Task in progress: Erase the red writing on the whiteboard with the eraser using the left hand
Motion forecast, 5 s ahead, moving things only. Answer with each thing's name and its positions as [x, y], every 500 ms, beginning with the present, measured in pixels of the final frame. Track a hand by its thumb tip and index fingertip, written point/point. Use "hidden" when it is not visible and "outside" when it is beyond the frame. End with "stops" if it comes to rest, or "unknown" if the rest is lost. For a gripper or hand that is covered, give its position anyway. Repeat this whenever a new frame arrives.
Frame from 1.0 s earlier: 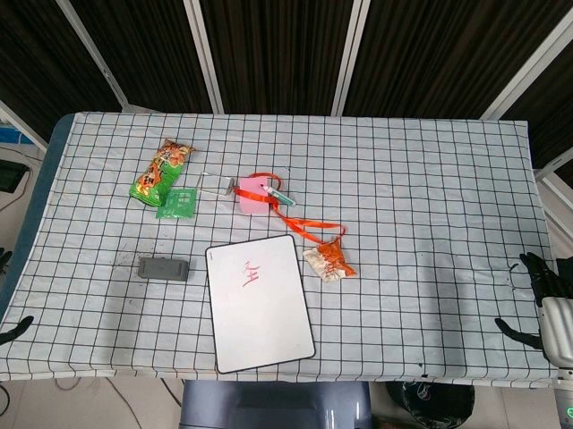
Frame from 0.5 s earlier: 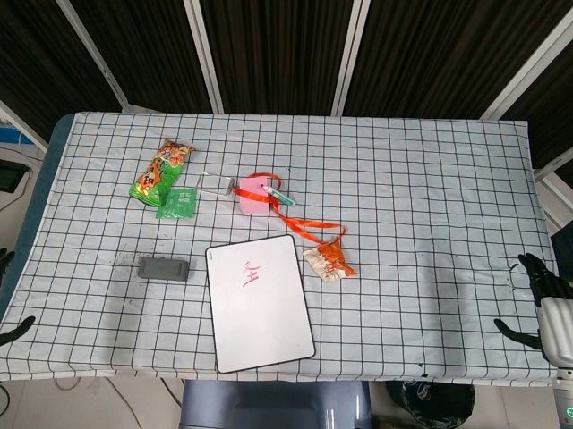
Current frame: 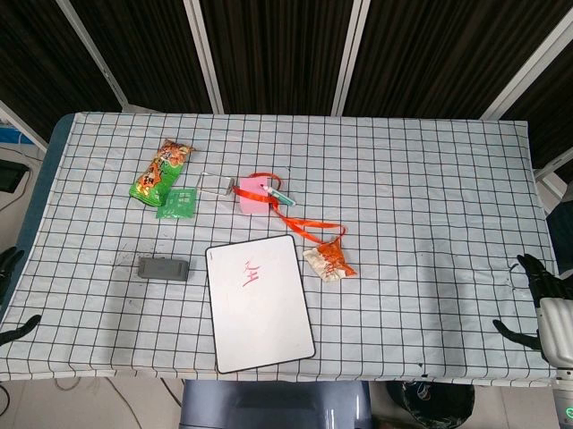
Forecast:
grey whiteboard eraser: [163, 269] [163, 269] [163, 269] [163, 269] [163, 269] [163, 269] [163, 269] [174, 261] [220, 255] [251, 258] [249, 262]
left robot hand: [40, 316]/[23, 251] [76, 301]/[80, 240] [121, 287]/[138, 231] [144, 284]/[162, 244] [152, 284]/[168, 252] [152, 282]/[167, 253] [154, 282]/[167, 256] [164, 273]/[178, 248] [209, 267]/[227, 240] [240, 270]/[261, 243] [239, 273]/[260, 247]

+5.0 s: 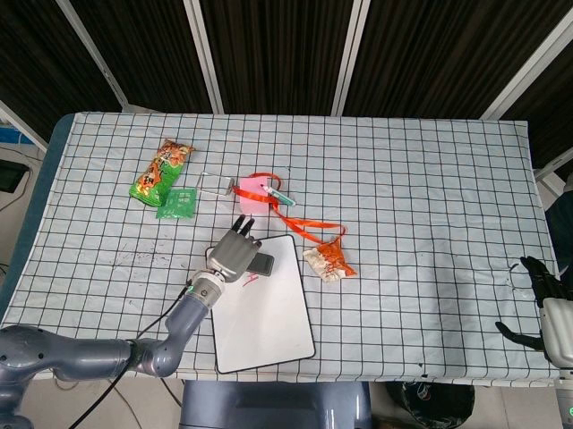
grey whiteboard eraser: [249, 262] [248, 276] [242, 290] [245, 275] [248, 260] [250, 259] [201, 239] [141, 242] [137, 256] stops
left robot hand: [239, 273]/[260, 247] [238, 287]/[260, 262] [232, 300]/[256, 277] [236, 285]/[259, 261] [242, 272]/[262, 247] [243, 270]/[263, 244] [189, 251]/[212, 223] [129, 258]/[148, 226] [127, 270]/[146, 240] [127, 274]/[148, 240] [126, 278]/[148, 227]

